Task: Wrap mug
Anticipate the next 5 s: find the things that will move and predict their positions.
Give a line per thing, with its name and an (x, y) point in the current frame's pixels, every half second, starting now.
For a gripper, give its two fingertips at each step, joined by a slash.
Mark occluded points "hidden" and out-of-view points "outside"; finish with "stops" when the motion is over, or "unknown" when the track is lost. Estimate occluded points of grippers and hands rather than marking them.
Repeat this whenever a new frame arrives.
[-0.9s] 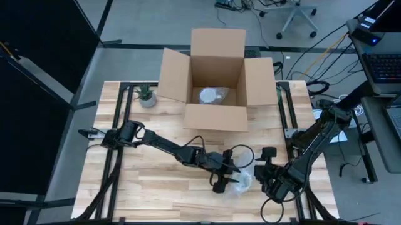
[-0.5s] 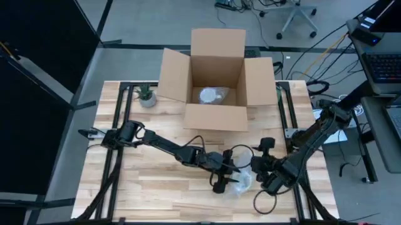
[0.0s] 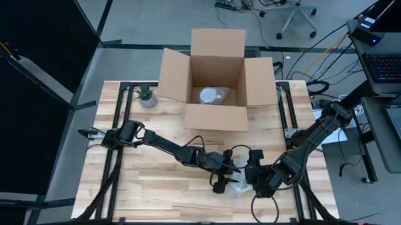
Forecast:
bubble-wrapped mug: (240, 178) (238, 178) (239, 178) (240, 178) (242, 180) (252, 191) (237, 172) (215, 103) (211, 74) (212, 81) (212, 81)
left gripper: (241, 172)/(239, 182) (241, 173)/(239, 182) (241, 172)/(239, 182) (241, 172)/(239, 181) (238, 172)/(237, 182) (227, 176)/(226, 188) (204, 175)/(204, 188) (176, 149)/(177, 161) (167, 132)/(170, 143) stops
right gripper: (246, 161)/(244, 176) (242, 167)/(239, 179) (240, 169)/(237, 179) (238, 171)/(235, 179) (237, 175)/(236, 181) (246, 187)/(245, 194) (238, 171)/(238, 178) (219, 102)/(220, 108) (208, 71)/(211, 77) (206, 77)/(209, 84) (208, 79)/(213, 88)

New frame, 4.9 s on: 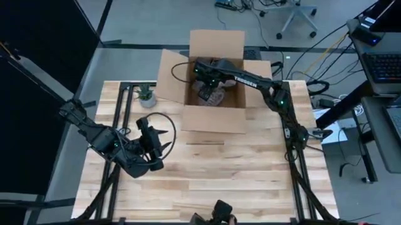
bubble-wrapped mug: (212, 81) (213, 81) (214, 81) (215, 81) (215, 81) (216, 81) (216, 81) (217, 81) stops
left gripper: (169, 131)/(172, 142) (163, 133)/(165, 140) (157, 135)/(158, 139) (154, 137)/(154, 139) (154, 140)/(154, 141) (154, 142)/(154, 143) (154, 144)/(154, 145) (158, 137)/(158, 139) (158, 137)/(158, 139) (159, 133)/(159, 134) (159, 133)/(159, 134)
right gripper: (204, 76)/(210, 86) (224, 90)/(227, 96) (244, 103)/(245, 107) (253, 118)/(253, 119) (247, 134)/(247, 135) (246, 135)/(246, 137) (248, 128)/(248, 129) stops

